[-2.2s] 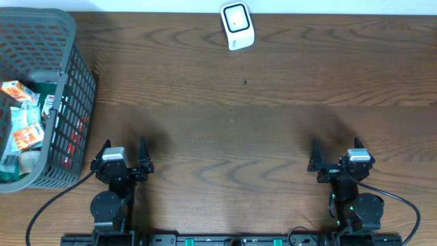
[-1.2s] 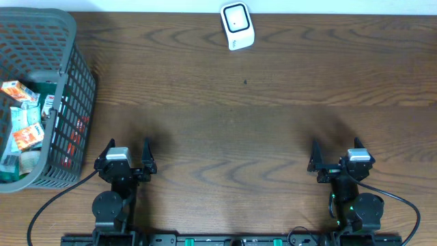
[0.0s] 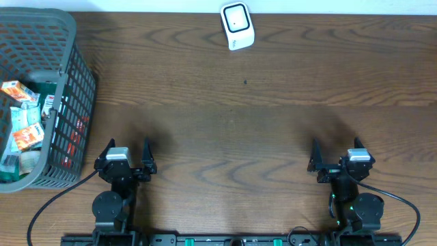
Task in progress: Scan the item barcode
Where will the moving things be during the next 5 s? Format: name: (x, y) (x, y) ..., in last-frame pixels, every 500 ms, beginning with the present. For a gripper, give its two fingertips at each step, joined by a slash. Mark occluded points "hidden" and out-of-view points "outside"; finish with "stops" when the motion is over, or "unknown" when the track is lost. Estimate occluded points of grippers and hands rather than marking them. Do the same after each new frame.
robot's left gripper: (113, 140)/(145, 140) (113, 140)/(145, 140) (113, 140)/(145, 140) (113, 140)/(145, 140) (113, 140)/(145, 140) (121, 138)/(152, 141) (92, 122)/(135, 127) (79, 54)/(125, 52) outside/(0, 67) outside/(11, 115) (5, 154)/(35, 130)

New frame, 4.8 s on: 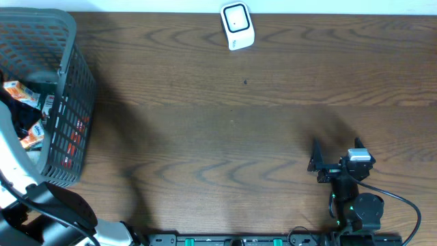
robot's left gripper: outside/(25, 124) (13, 158)/(46, 137) (15, 173)/(47, 153) (32, 161)/(57, 141) (33, 164)/(61, 141) (34, 162)/(61, 140) (24, 149)/(51, 126) (18, 142)/(40, 115) (18, 143)/(39, 117) (25, 146)/(40, 128) (15, 132)/(18, 128)

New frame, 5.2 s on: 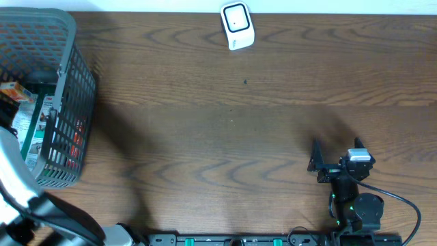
robot's left gripper: outside (43, 65)/(51, 60) (189, 125)/(196, 124) (186, 123)/(214, 122) (53, 71)/(89, 53) outside/(28, 109) (38, 163)/(68, 144) (41, 162)/(69, 144) (49, 164)/(77, 145) (41, 171)/(67, 157) (43, 176)/(67, 161)

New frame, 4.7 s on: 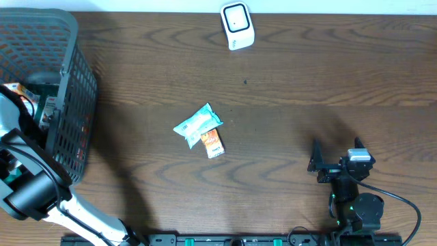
white jar with green lid: hidden hidden (1, 92) (94, 81) (204, 106) (244, 135) (249, 140) (249, 140) (257, 144) (255, 143) (260, 145)
robot's left gripper: (40, 175)/(66, 160) (40, 167)/(62, 153) outside/(5, 89) (37, 54)/(67, 41) (199, 100)/(224, 103) (240, 135)/(259, 142) (242, 126)/(270, 135) (230, 126)/(238, 129) (242, 142)/(251, 145) (248, 141)/(258, 145) (258, 139)/(269, 144)

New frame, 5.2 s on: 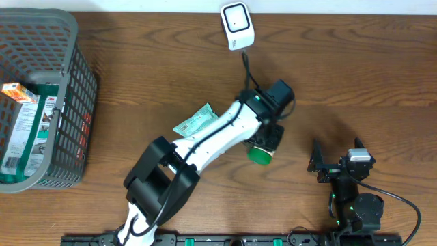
white jar with green lid: (264, 147) (271, 152) (268, 150) (266, 150) (265, 150) (262, 148) (257, 146) (252, 144) (258, 143) (276, 143) (275, 144)
robot's left gripper: (266, 144)/(276, 149) (272, 150)/(285, 157) (183, 102)/(209, 105) (148, 101)/(181, 99) stops
robot's right gripper: (316, 140)/(353, 139) (316, 140)/(353, 139) (316, 140)/(353, 139) (299, 149)/(332, 140) (297, 137)/(330, 138) (254, 145)/(282, 150) (245, 157)/(265, 161) (244, 144)/(272, 144) (249, 140)/(278, 139) (270, 142)/(295, 142) (268, 149)/(292, 150)

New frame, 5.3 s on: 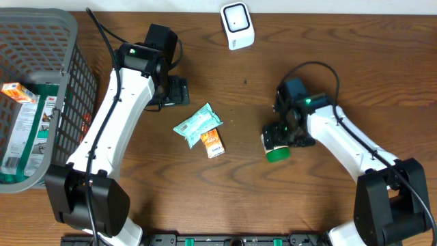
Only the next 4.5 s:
white jar with green lid: (274, 145) (277, 144) (274, 145) (271, 145) (276, 144) (284, 143) (291, 142) (299, 141) (304, 140) (305, 139)
robot's right gripper: (266, 144)/(294, 142) (248, 141)/(280, 130) (253, 153)/(277, 143) (264, 153)/(287, 145) (268, 147)/(297, 140) (272, 147)/(302, 142) (281, 147)/(308, 144) (288, 145)/(313, 143) (295, 143)/(314, 142) (293, 141)/(312, 140)

